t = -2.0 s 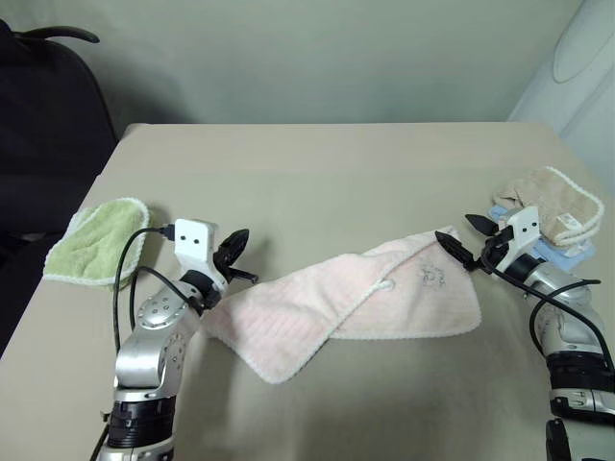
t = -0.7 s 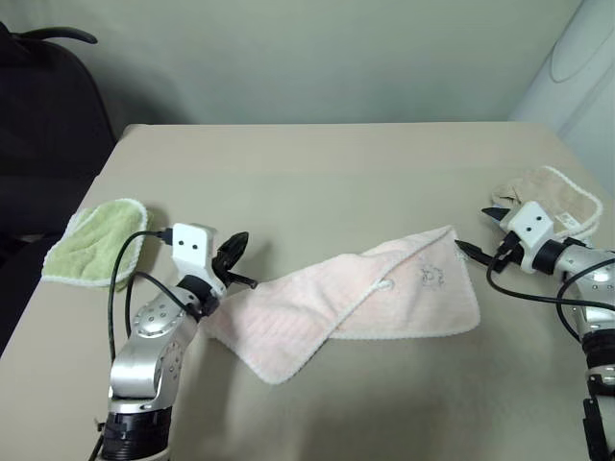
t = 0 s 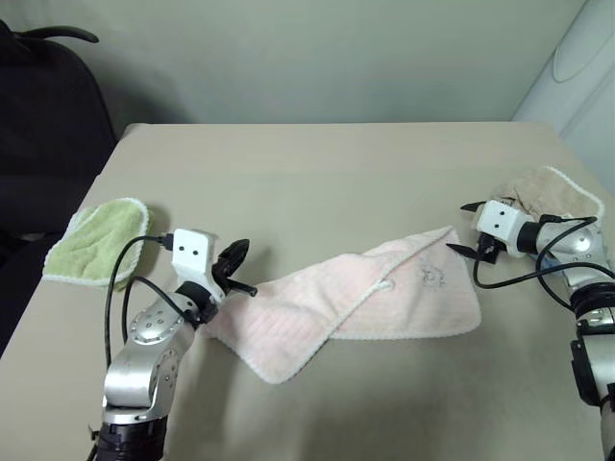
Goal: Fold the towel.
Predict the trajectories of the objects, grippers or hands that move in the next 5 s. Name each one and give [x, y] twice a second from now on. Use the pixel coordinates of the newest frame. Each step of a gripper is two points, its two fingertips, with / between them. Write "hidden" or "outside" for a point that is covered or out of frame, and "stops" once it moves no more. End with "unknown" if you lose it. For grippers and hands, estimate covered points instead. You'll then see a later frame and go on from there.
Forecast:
pink towel: [348, 300] [347, 300] [347, 300] [347, 300] [346, 300] [352, 275] [362, 235] [373, 195] [367, 180] [359, 214] [352, 249]
left gripper: [217, 238]/[249, 240] [219, 240]/[251, 242] [244, 275]/[267, 292] [287, 330]/[290, 385] [286, 351]/[286, 383] [277, 306]/[277, 318] [262, 212]/[264, 220] [247, 118]/[251, 123] [232, 124]/[237, 128] [232, 182]/[236, 185] [232, 239]/[235, 242]
right gripper: [446, 244]/[460, 207] [440, 237]/[445, 212] [444, 230]/[444, 226] [446, 234]/[445, 229] [447, 237]/[447, 231] [461, 218]/[460, 212] [483, 185]/[484, 179] [506, 153]/[508, 147] [507, 146]/[510, 141] [484, 173]/[487, 168] [461, 200]/[464, 195]

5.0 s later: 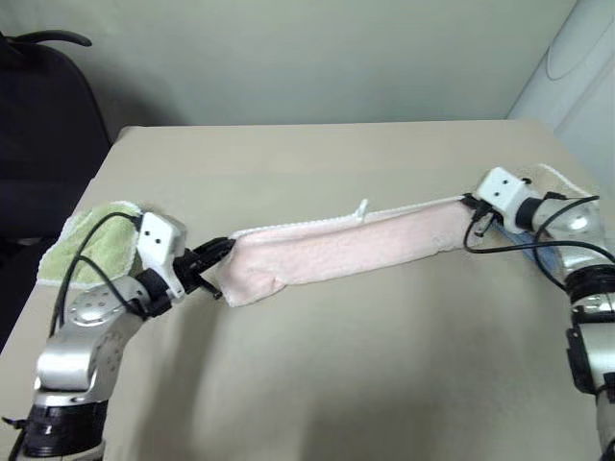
pink towel: [352, 249] [352, 248] [353, 247] [350, 248] [345, 248] [340, 248] stops
left gripper: [232, 239]/[235, 242] [230, 245]/[243, 249] [194, 227]/[230, 236] [197, 224]/[239, 237] [224, 226]/[262, 245] [251, 228]/[285, 253] [254, 237]/[287, 262] [257, 246]/[290, 271] [260, 253]/[293, 277] [259, 257]/[291, 277] [251, 267]/[278, 273]
right gripper: [461, 200]/[464, 195] [461, 211]/[469, 204] [472, 209]/[491, 198] [466, 221]/[491, 211] [452, 216]/[472, 218] [439, 211]/[453, 224] [434, 215]/[440, 219] [420, 208]/[424, 210] [381, 253]/[383, 249] [378, 251]/[389, 233] [395, 232]/[403, 231]

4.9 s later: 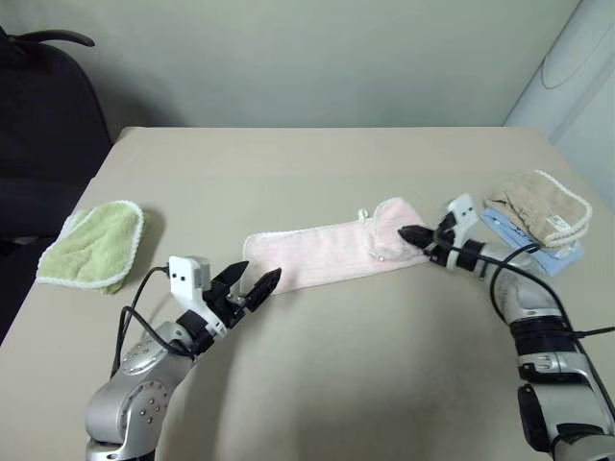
pink towel: [340, 249] [337, 250] [342, 251] [342, 250] [329, 249] [340, 245] [352, 241] [362, 241] [373, 240] stops
left gripper: [249, 261]/[281, 269] [258, 291]/[267, 288] [264, 283]/[273, 267] [264, 269]/[268, 261] [237, 274]/[240, 268] [306, 266]/[309, 264] [374, 259]/[378, 261] [401, 247]/[405, 250] [415, 243]/[427, 255] [392, 227]/[418, 246] [362, 224]/[373, 229]
right gripper: [398, 230]/[406, 230] [386, 238]/[393, 238] [379, 238]/[384, 239] [382, 234]/[388, 235] [398, 221]/[404, 223] [415, 216]/[421, 219] [433, 211]/[439, 215] [436, 210]/[442, 213] [438, 209]/[443, 213] [440, 207]/[445, 212] [399, 215]/[404, 217]

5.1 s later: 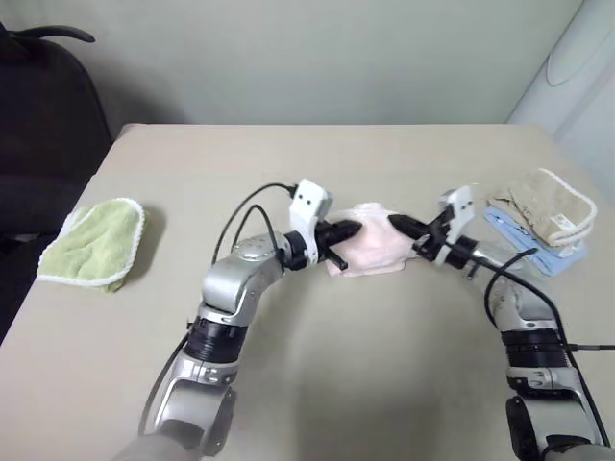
pink towel: [376, 241] [374, 243] [374, 243] [381, 244] [395, 242] [363, 228] [200, 153] [121, 204] [112, 238] [116, 237] [119, 236]
left gripper: [357, 225]/[362, 226] [348, 251]/[353, 251] [309, 246]/[317, 237] [341, 253]/[353, 240] [375, 253]/[387, 241] [341, 237]/[345, 232] [187, 165]/[186, 159] [115, 211]/[114, 201] [118, 243]/[123, 231] [170, 221]/[193, 222] [222, 198]/[263, 214]
right gripper: [388, 217]/[394, 218] [372, 244]/[378, 245] [398, 218]/[404, 219] [404, 216]/[409, 217] [410, 210]/[416, 212] [423, 198]/[429, 201] [432, 198]/[438, 202] [422, 201]/[428, 205] [411, 199]/[417, 202] [415, 197]/[421, 200] [419, 195]/[425, 197]

